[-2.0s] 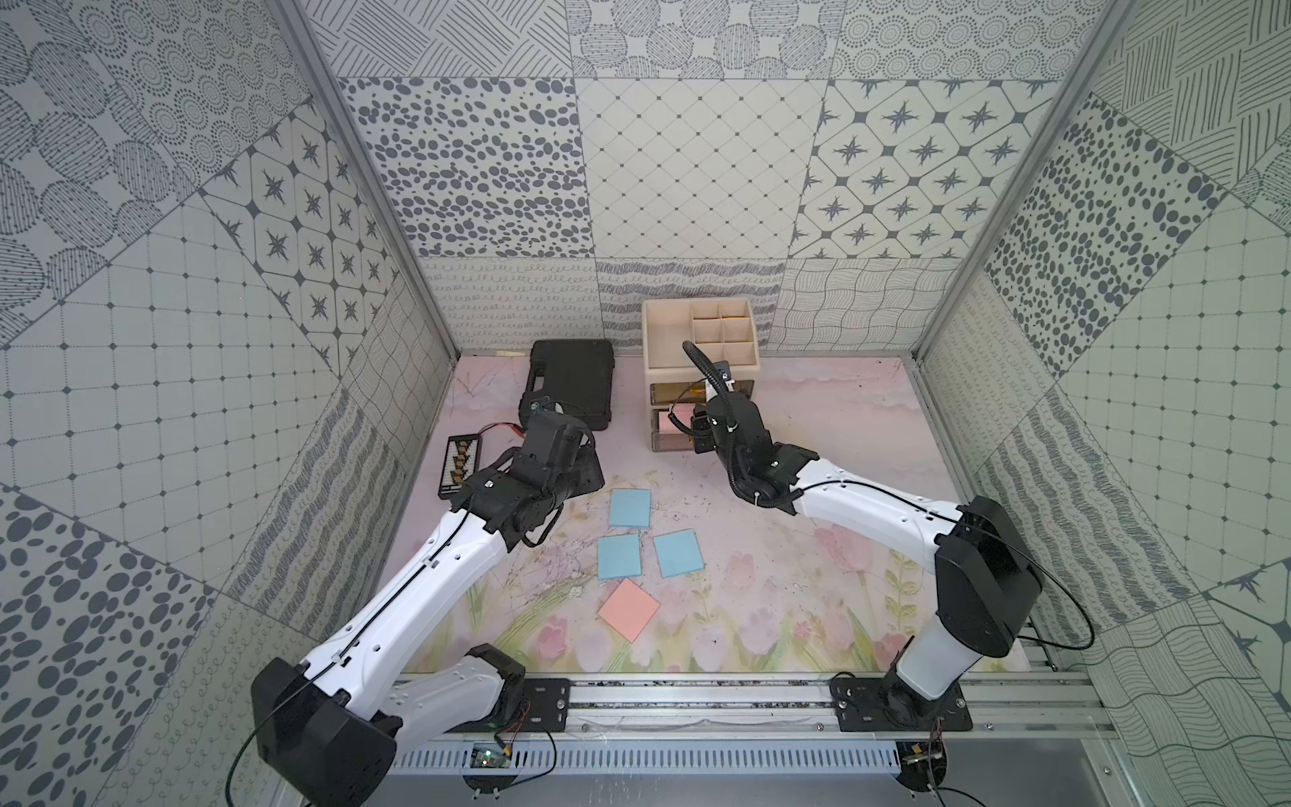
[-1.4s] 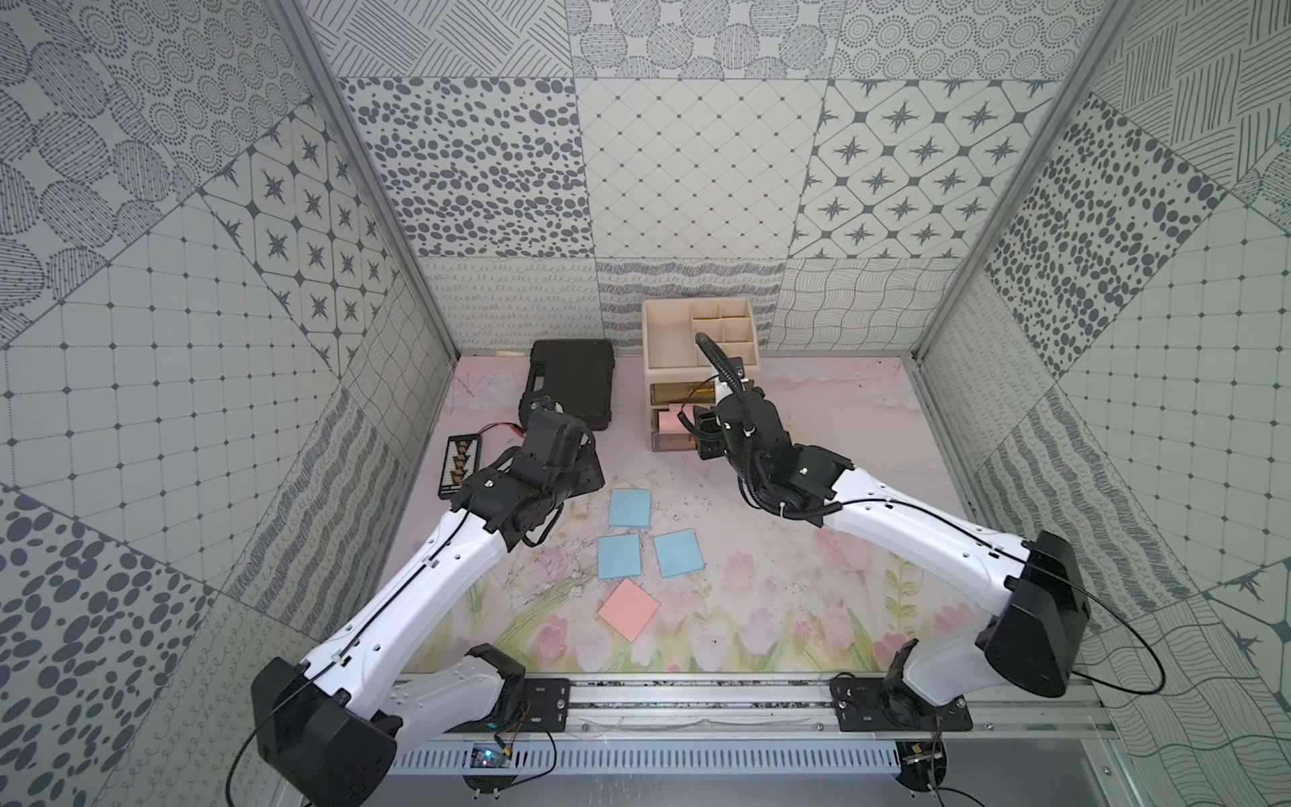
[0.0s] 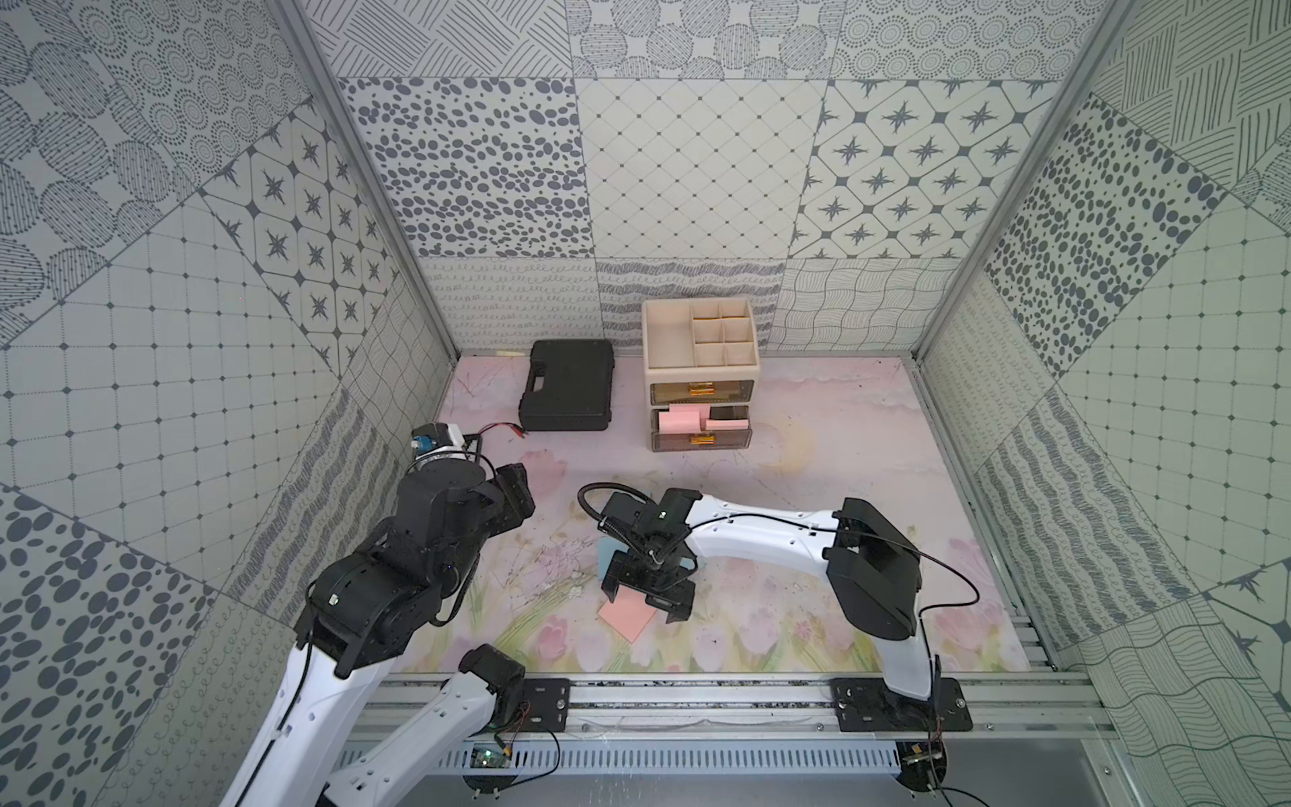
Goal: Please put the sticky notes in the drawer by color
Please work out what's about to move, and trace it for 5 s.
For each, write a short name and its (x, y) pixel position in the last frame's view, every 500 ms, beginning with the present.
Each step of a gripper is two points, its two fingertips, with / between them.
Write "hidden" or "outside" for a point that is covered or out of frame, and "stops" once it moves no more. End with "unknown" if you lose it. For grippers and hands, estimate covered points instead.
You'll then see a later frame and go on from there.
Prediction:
pink sticky note pad: (627, 609) (627, 609) (627, 609) (627, 609) (629, 613) (659, 605) hidden hidden hidden hidden hidden
robot's left gripper: (475, 486)/(522, 468) (472, 497)/(519, 480) (473, 503)/(521, 488) (463, 506)/(512, 491) (459, 510)/(508, 495) (464, 510)/(513, 495) (476, 500)/(525, 486) (491, 485)/(540, 469) (516, 466)/(563, 452) (533, 459)/(578, 446) (542, 459)/(586, 446)
robot's right gripper: (613, 602)/(666, 622) (605, 609)/(655, 631) (599, 601)/(648, 624) (601, 600)/(649, 621) (610, 604)/(647, 619) (645, 599)/(684, 613) (652, 498)/(693, 509) (691, 398)/(731, 406) (685, 396)/(722, 398) (690, 390)/(729, 389) (700, 373)/(740, 373)

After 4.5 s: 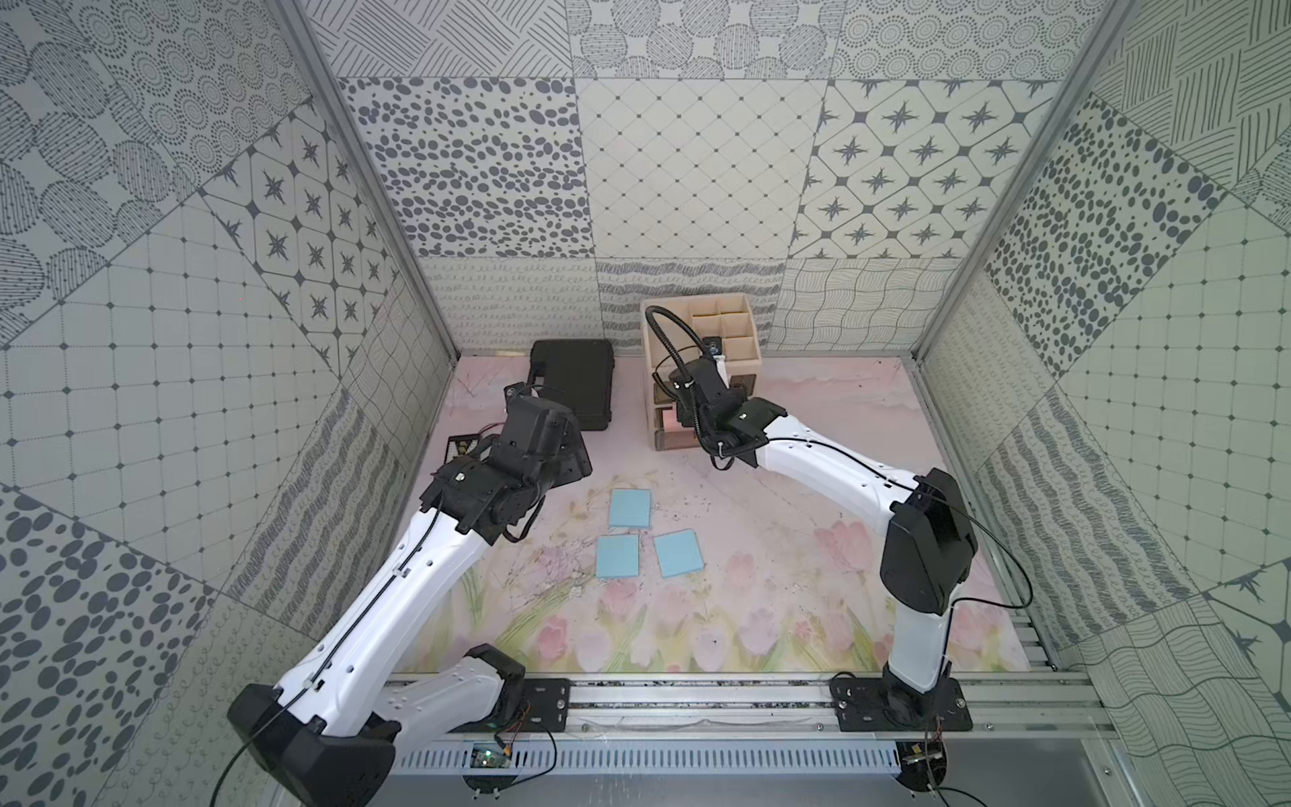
robot's left gripper: (533, 459)/(578, 446) (542, 459)/(586, 446) (550, 457)/(593, 444) (553, 457)/(595, 443) (556, 457)/(598, 443) (559, 456)/(602, 443) (560, 456)/(602, 443) (562, 456)/(604, 443) (602, 389)/(645, 382) (629, 343)/(671, 340) (625, 335)/(664, 332)
robot's right gripper: (690, 390)/(729, 389) (700, 373)/(740, 373) (704, 371)/(744, 371) (717, 390)/(756, 390) (718, 387)/(757, 385) (710, 384)/(751, 381) (702, 390)/(751, 385) (718, 374)/(769, 371) (754, 418)/(773, 429) (723, 430)/(737, 452) (707, 435)/(716, 454)

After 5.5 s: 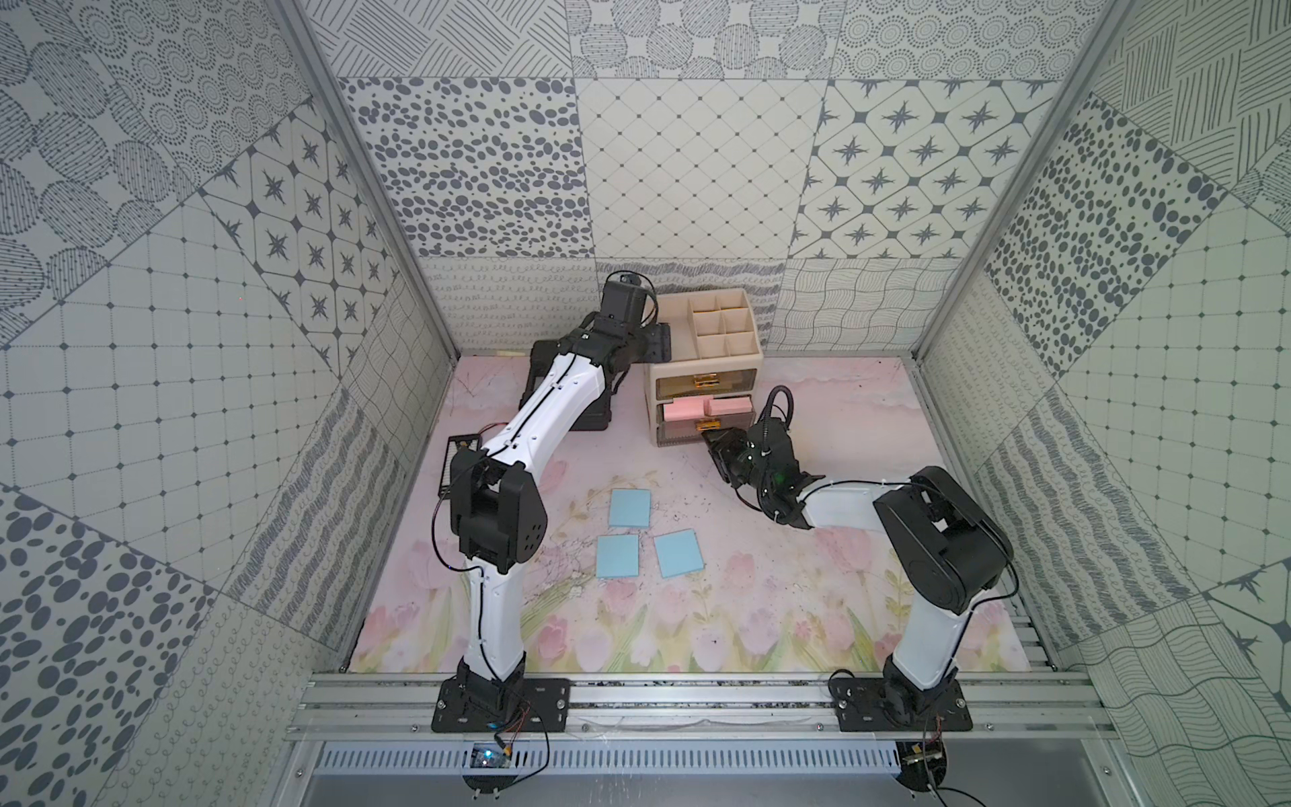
robot's right gripper: (704, 433)/(711, 448) (705, 431)/(711, 447) (706, 423)/(711, 437) (705, 413)/(709, 425) (706, 413)/(709, 422) (707, 413)/(709, 421) (710, 421)/(711, 424) (710, 430)/(711, 433) (716, 442)/(716, 445) stops

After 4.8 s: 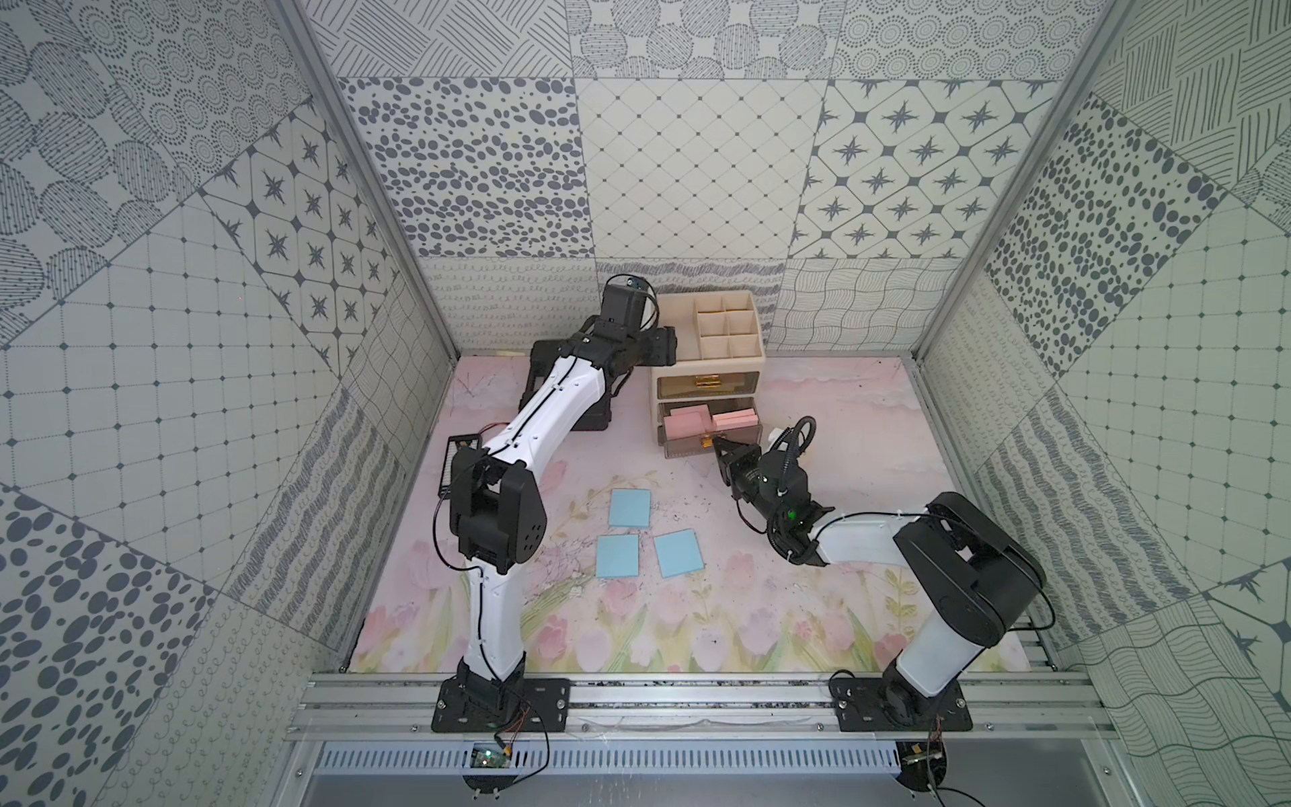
pink sticky note pad: (734, 420) (734, 420) (734, 420) (734, 419) (733, 417) (733, 415) (731, 414) (729, 412) (725, 408) (718, 403) (713, 401)
robot's left gripper: (643, 341)/(678, 342) (671, 351)/(699, 353) (724, 410)/(743, 409) (742, 440)/(759, 440) (742, 434)/(761, 433) (730, 423)/(752, 424) (710, 408)/(736, 410) (671, 351)/(705, 352) (631, 333)/(666, 332) (640, 327)/(661, 327) (648, 329)/(653, 329)

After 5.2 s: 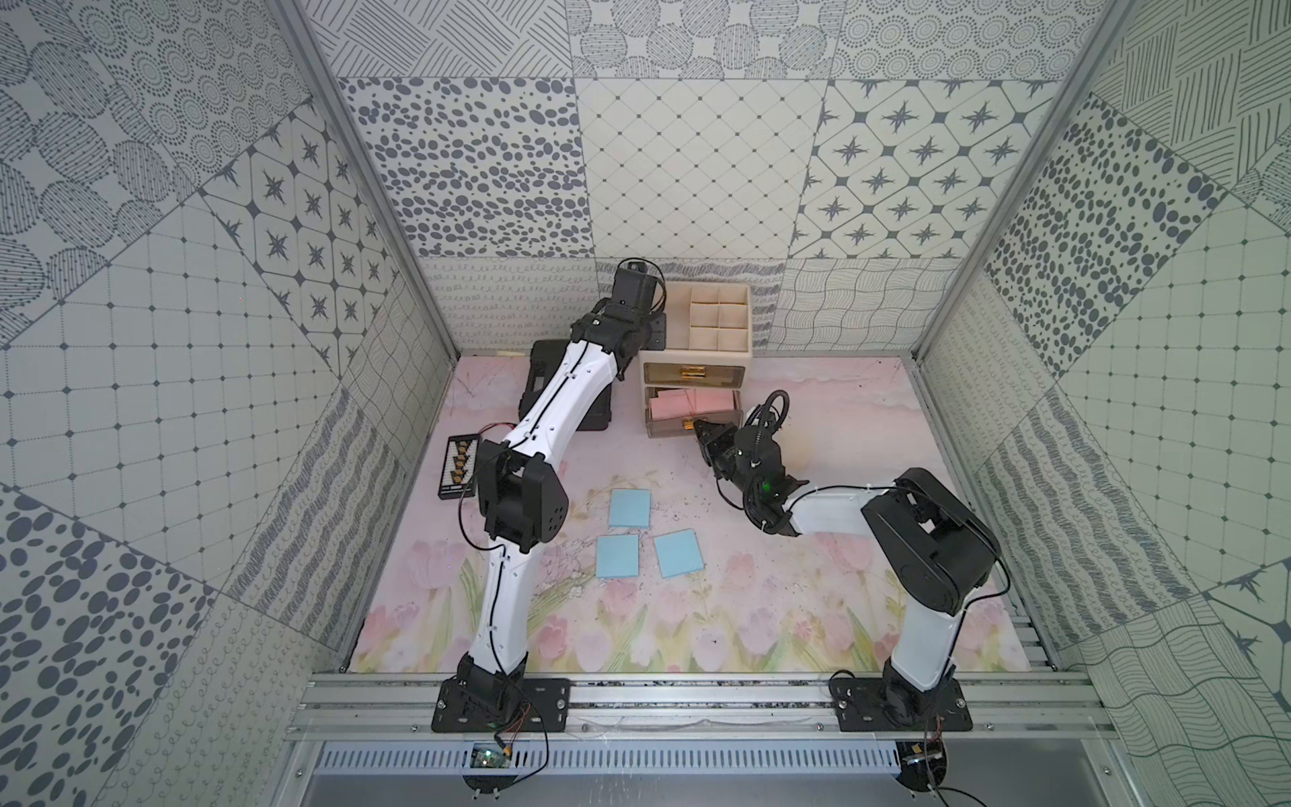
beige desktop drawer organizer: (696, 349) (696, 349) (698, 353) (702, 359) (704, 361) (706, 363) (707, 363) (708, 363) stops
robot's left gripper: (649, 328)/(653, 328) (650, 328)/(654, 328) (650, 335)/(655, 335) (654, 339)/(659, 339) (657, 342)/(661, 342) (658, 343)/(662, 343) (659, 343)/(664, 343) (660, 342)/(665, 342) (665, 345)/(670, 345) stops
robot's right gripper: (697, 422)/(698, 425) (699, 420)/(700, 423) (703, 422)/(704, 426) (706, 420)/(721, 443) (706, 412)/(706, 412) (666, 444)/(667, 444) (660, 430)/(660, 430) (661, 426)/(661, 426) (683, 427)/(684, 428) (671, 426)/(672, 426) (694, 431)/(695, 431)

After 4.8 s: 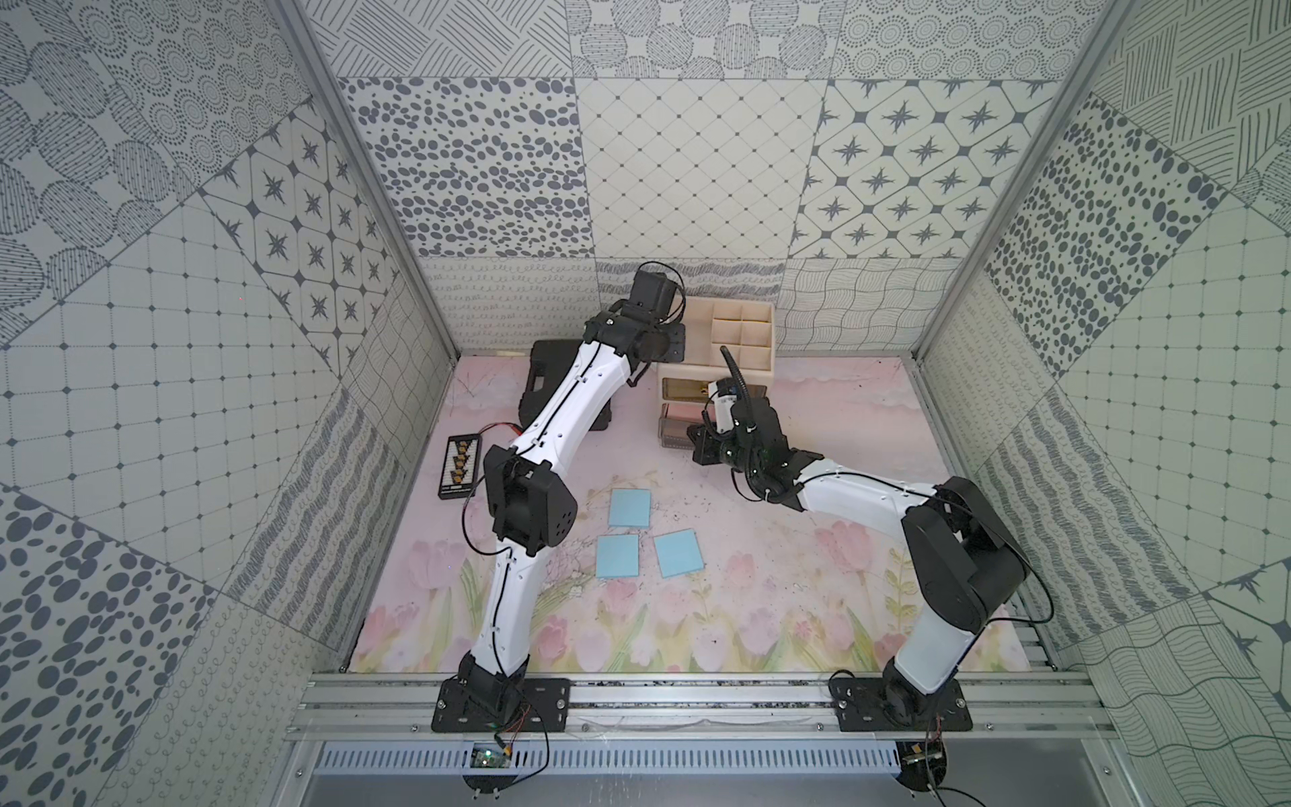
robot's right gripper: (690, 430)/(691, 430) (695, 424)/(696, 424) (712, 431)/(739, 426) (741, 431)/(741, 431) (731, 456)/(731, 456) (726, 462)/(726, 462) (728, 441)/(729, 441) (730, 432)/(731, 432) (723, 426)/(746, 425) (721, 482)/(737, 494) (712, 463)/(728, 480)

